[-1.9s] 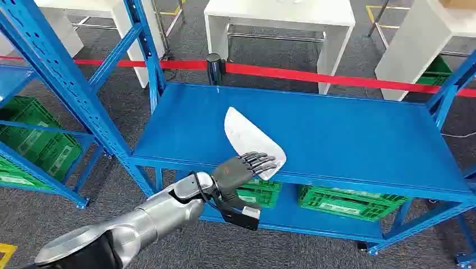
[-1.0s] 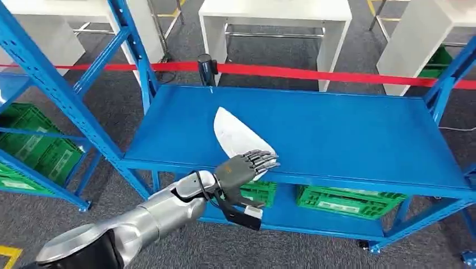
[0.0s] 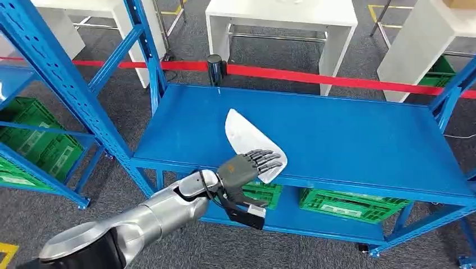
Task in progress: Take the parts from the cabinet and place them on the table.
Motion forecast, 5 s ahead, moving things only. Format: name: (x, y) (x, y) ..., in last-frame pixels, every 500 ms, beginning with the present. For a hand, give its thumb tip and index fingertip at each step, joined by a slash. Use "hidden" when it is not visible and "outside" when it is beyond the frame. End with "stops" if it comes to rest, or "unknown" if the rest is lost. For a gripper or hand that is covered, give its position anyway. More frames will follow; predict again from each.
white curved plastic part: (255, 146) (242, 155) (254, 163) (255, 163) (255, 163) (255, 163) (255, 163) (255, 163) (248, 162) (240, 160) (248, 142)
left robot hand: (268, 204)/(282, 164) (269, 205)/(283, 166) (266, 206)/(280, 167) (259, 208)/(280, 169) (249, 208)/(281, 169) (252, 201)/(278, 166) (249, 199)/(277, 170) (253, 189)/(261, 186) (251, 179)/(260, 174) (249, 169)/(259, 161) (253, 144)/(242, 132)

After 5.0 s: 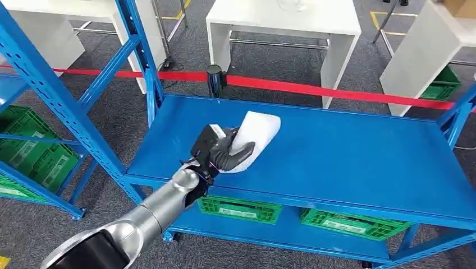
white curved plastic part: (248, 142) (239, 137) (230, 137) (224, 139) (222, 147) (225, 160) (227, 164) (229, 168) (224, 150) (219, 134) (216, 135)
left robot hand: (253, 144)/(242, 132) (231, 134)/(217, 131) (220, 136)/(206, 132) (215, 142)/(199, 136) (211, 153)/(195, 145) (212, 167)/(196, 155) (213, 172)/(197, 159) (215, 177)/(199, 162) (213, 163)/(195, 151) (213, 147)/(192, 140) (210, 151)/(189, 143)

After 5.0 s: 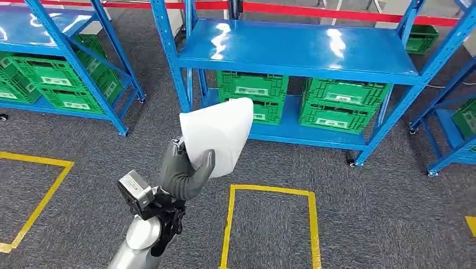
white curved plastic part: (216, 135) (213, 138) (214, 141) (215, 144) (216, 149) (219, 151) (227, 160) stops
left robot hand: (210, 151)/(189, 143) (208, 153)/(187, 146) (209, 155)/(188, 148) (210, 158)/(190, 150) (212, 163)/(193, 154) (214, 167)/(194, 157) (220, 177)/(201, 164) stops

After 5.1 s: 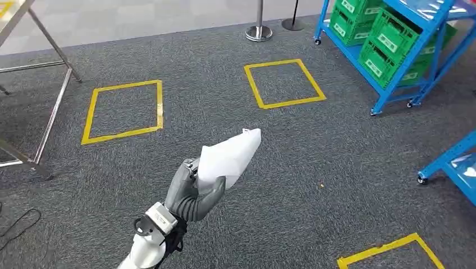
white curved plastic part: (226, 159) (227, 161) (227, 164) (227, 168) (230, 173) (235, 172) (234, 170) (245, 168) (250, 167) stops
left robot hand: (222, 177)/(201, 164) (223, 178)/(202, 166) (222, 181)/(202, 169) (222, 184)/(203, 172) (225, 188)/(207, 174) (231, 187)/(213, 172) (232, 185)/(213, 170) (241, 183)/(221, 168) (247, 182)/(226, 167) stops

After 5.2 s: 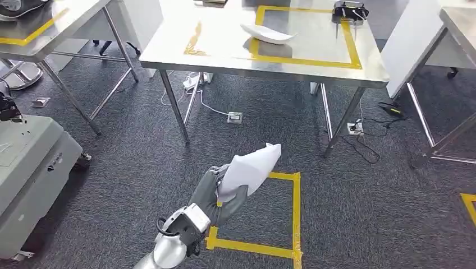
left robot hand: (245, 186)/(225, 170) (246, 184)/(227, 169) (249, 183)/(230, 168) (251, 184)/(232, 169) (253, 185)/(234, 171) (254, 185)/(235, 170) (254, 185)/(235, 171) (254, 187)/(235, 172) (249, 181)/(230, 167) stops

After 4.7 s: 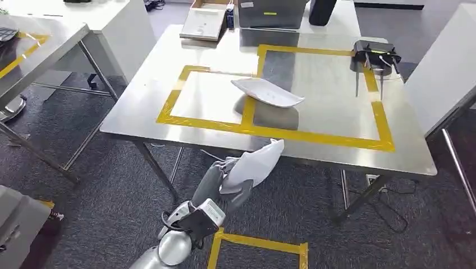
white curved plastic part: (251, 165) (248, 166) (214, 145) (123, 120) (31, 95) (37, 92) (46, 88) (65, 82) (92, 66) (140, 54) (169, 58)
left robot hand: (250, 180)/(231, 164) (246, 179)/(227, 165) (218, 151)/(205, 142) (129, 125)/(120, 116) (40, 99)/(34, 90) (55, 92)/(56, 79) (72, 87)/(80, 74) (93, 85)/(105, 73) (121, 72)/(134, 62) (167, 64)/(180, 56) (194, 67)/(207, 60)

